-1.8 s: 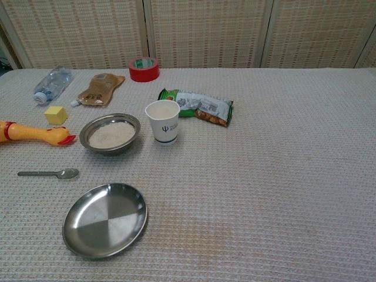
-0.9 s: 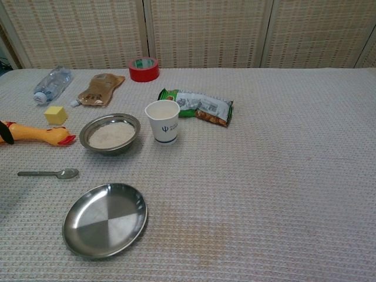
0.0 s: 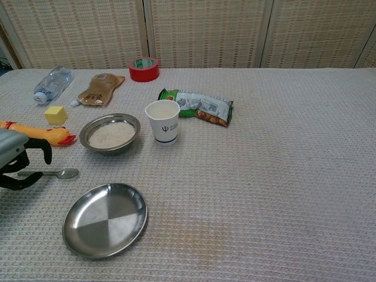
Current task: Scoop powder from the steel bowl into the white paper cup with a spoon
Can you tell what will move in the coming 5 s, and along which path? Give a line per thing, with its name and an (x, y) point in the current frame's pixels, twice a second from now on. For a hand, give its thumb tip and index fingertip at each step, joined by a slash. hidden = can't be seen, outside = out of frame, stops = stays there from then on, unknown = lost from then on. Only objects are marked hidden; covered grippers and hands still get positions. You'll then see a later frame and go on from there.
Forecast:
translucent plastic spoon: (51, 173) (51, 173) (51, 175) (50, 175) (47, 174) (43, 170) (45, 150) (65, 125) (86, 122) (90, 123) (92, 127)
five-fingered robot hand: (42, 173)/(48, 163) (41, 176)/(46, 169) (41, 177)/(42, 172) (40, 177)/(42, 172) (37, 176)/(39, 171) (33, 171)/(34, 165) (32, 150)/(34, 144) (51, 123)/(54, 117) (70, 120)/(74, 113) (76, 119)/(80, 113) (79, 121)/(83, 115)

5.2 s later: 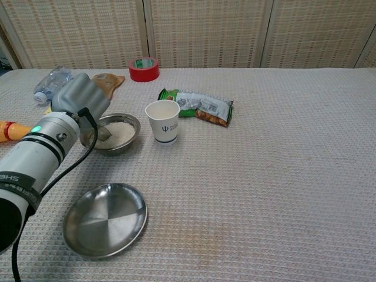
translucent plastic spoon: (94, 127) (98, 130) (101, 132) (99, 126) (98, 123) (98, 116) (114, 103) (136, 98) (147, 99) (151, 98) (149, 95)
five-fingered robot hand: (81, 122)/(85, 116) (85, 125)/(89, 119) (89, 127)/(93, 120) (86, 123)/(89, 116) (82, 119)/(84, 113) (82, 114)/(84, 109) (98, 102)/(99, 97) (120, 97)/(122, 92) (132, 96)/(133, 91) (136, 92)/(138, 87) (135, 89)/(139, 83)

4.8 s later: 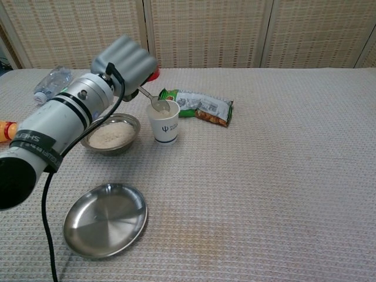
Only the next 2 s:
translucent plastic spoon: (151, 98) (146, 92) (134, 91) (86, 139) (47, 177)
five-fingered robot hand: (137, 92)/(140, 86) (133, 85)/(137, 79) (119, 86)/(123, 79) (71, 137)/(74, 131) (33, 177)/(35, 172)

